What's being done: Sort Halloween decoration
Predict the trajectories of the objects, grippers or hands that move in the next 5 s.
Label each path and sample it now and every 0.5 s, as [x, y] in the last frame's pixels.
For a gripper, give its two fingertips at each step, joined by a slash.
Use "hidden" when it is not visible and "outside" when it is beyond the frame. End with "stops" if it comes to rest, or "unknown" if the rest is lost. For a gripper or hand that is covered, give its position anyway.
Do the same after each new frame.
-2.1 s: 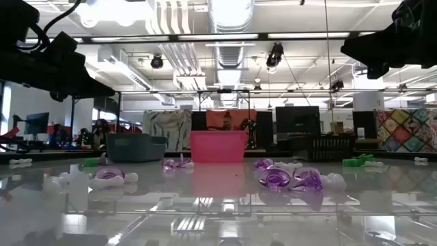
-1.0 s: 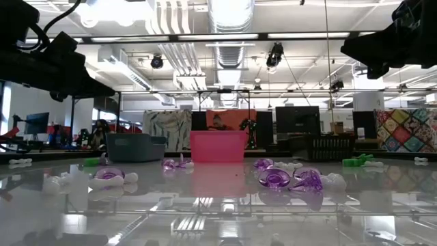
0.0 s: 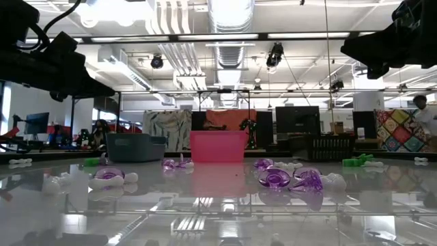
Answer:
robot's left gripper: [113, 94]/[114, 94] [113, 94]/[114, 93] [119, 63]/[120, 60] [131, 65]/[131, 63] [144, 57]/[144, 56] [162, 61]/[163, 59] [166, 58]/[167, 57] [166, 58]/[167, 57] [168, 53]/[169, 52] stops
robot's right gripper: [341, 59]/[338, 62] [341, 59]/[338, 62] [334, 61]/[335, 68] [345, 77]/[349, 82] [358, 89]/[363, 95] [354, 99]/[359, 104] [373, 135]/[380, 138] [419, 144]/[428, 147] [381, 126]/[387, 128] [380, 142]/[383, 141] [335, 132]/[336, 132]

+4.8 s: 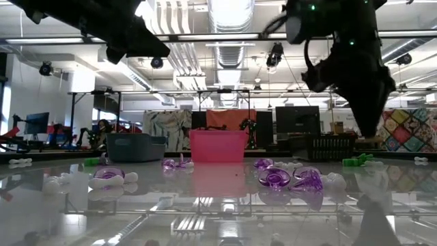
green plastic toy: [363, 160] [363, 160] [363, 160] [363, 160] [354, 157] [354, 159] [346, 143] [305, 109] [223, 70] [220, 100] hidden
green plastic toy: [353, 163] [353, 163] [353, 163] [353, 163] [352, 162] [342, 162] stops
robot's left gripper: [168, 53]/[169, 52] [168, 53]/[169, 52] [168, 53]/[169, 52] [168, 53]/[169, 52] [168, 53]/[169, 52] [168, 53]/[169, 52] [168, 53]/[169, 52] [169, 51]/[170, 50] [164, 32]/[164, 31] [161, 28]/[162, 26] [163, 33]/[164, 32]
robot's right gripper: [362, 135]/[364, 135] [360, 136]/[364, 134] [366, 149]/[370, 146] [369, 158]/[372, 156] [360, 160]/[363, 158] [362, 167]/[364, 165] [361, 156]/[361, 156] [300, 103]/[300, 103] [222, 77]/[222, 77] [220, 101]/[220, 101] [217, 96]/[222, 98]

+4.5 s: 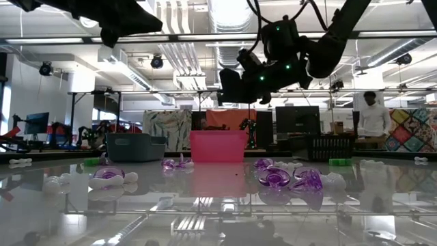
robot's left gripper: [161, 28]/[162, 26] [163, 33]/[164, 32] [165, 35]/[166, 33] [175, 43]/[176, 40] [121, 87]/[122, 84] [129, 112]/[129, 111] [159, 114]/[153, 114] [172, 131]/[166, 133] [174, 134]/[170, 137] [171, 137]/[168, 139] [175, 142]/[173, 145]
robot's right gripper: [220, 101]/[220, 101] [217, 96]/[222, 98] [231, 82]/[234, 87] [308, 94]/[307, 101] [347, 105]/[345, 111] [329, 104]/[328, 109] [318, 103]/[318, 108] [301, 100]/[301, 103] [293, 95]/[293, 98] stops

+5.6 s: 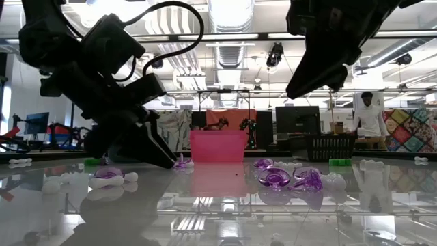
translucent purple ring: [169, 165] [168, 151] [168, 137] [156, 89] [143, 117] hidden hidden hidden hidden hidden hidden
robot's left gripper: [175, 162]/[173, 166] [172, 163]/[172, 164] [169, 129]/[169, 129] [154, 90]/[154, 90] [139, 121]/[139, 121] [139, 139]/[139, 139] [139, 136]/[140, 138] [164, 96]/[166, 95] [169, 70]/[171, 69] [173, 72]/[174, 71] [173, 72]/[174, 70]
robot's right gripper: [289, 93]/[289, 96] [288, 92]/[288, 95] [288, 92]/[288, 95] [273, 92]/[274, 95] [255, 94]/[257, 95] [266, 99]/[268, 101] [268, 100]/[270, 102] [303, 93]/[306, 98] [381, 120]/[385, 121] outside outside

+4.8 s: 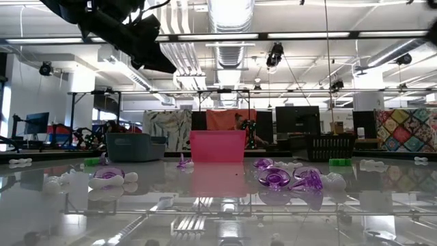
small toy bone: hidden hidden hidden hidden hidden hidden hidden hidden hidden [328, 87] [310, 112]
robot's left gripper: [173, 71]/[174, 70] [173, 72]/[174, 70] [181, 31]/[178, 26] [180, 12]/[176, 6] [180, 12]/[176, 7] [180, 12]/[176, 7] [180, 12]/[176, 7] [180, 12]/[176, 7] [182, 15]/[178, 10] stops
robot's right gripper: outside outside outside outside outside outside outside outside outside [329, 94]/[329, 94] [315, 119]/[315, 119]

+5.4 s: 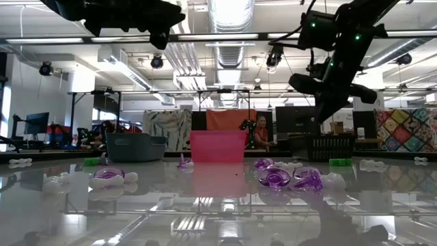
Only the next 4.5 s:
robot's left gripper: [183, 16]/[180, 11] [182, 18]/[179, 13] [174, 71]/[174, 65] [157, 92]/[153, 88] [176, 118]/[172, 116] [188, 149]/[184, 150] [187, 155]/[185, 156] [183, 158]/[183, 159] [182, 142]/[182, 142] [152, 105]/[152, 105]
robot's right gripper: [318, 125]/[318, 125] [310, 122]/[320, 124] [294, 117]/[302, 120] [296, 103]/[302, 110] [296, 104]/[301, 109] [295, 104]/[300, 109] [295, 104]/[300, 108] [294, 104]/[300, 108] [294, 104]/[300, 108] [291, 101]/[296, 106]

